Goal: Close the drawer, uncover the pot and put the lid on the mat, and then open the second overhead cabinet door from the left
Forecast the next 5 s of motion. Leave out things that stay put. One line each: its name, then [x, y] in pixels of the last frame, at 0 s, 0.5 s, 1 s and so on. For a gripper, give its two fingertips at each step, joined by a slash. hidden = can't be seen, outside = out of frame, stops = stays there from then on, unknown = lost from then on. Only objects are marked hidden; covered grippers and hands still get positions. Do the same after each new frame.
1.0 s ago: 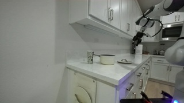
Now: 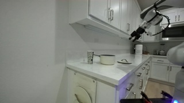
gripper: [133, 42]/[130, 40] [130, 37]/[127, 36] [129, 33]/[125, 31] [128, 31]/[124, 30] [129, 28]/[125, 26] [127, 25]/[123, 22] [124, 22]/[121, 20] [122, 21]/[119, 19] [120, 21]/[117, 19] [117, 21]/[115, 19] [117, 20]/[115, 19]

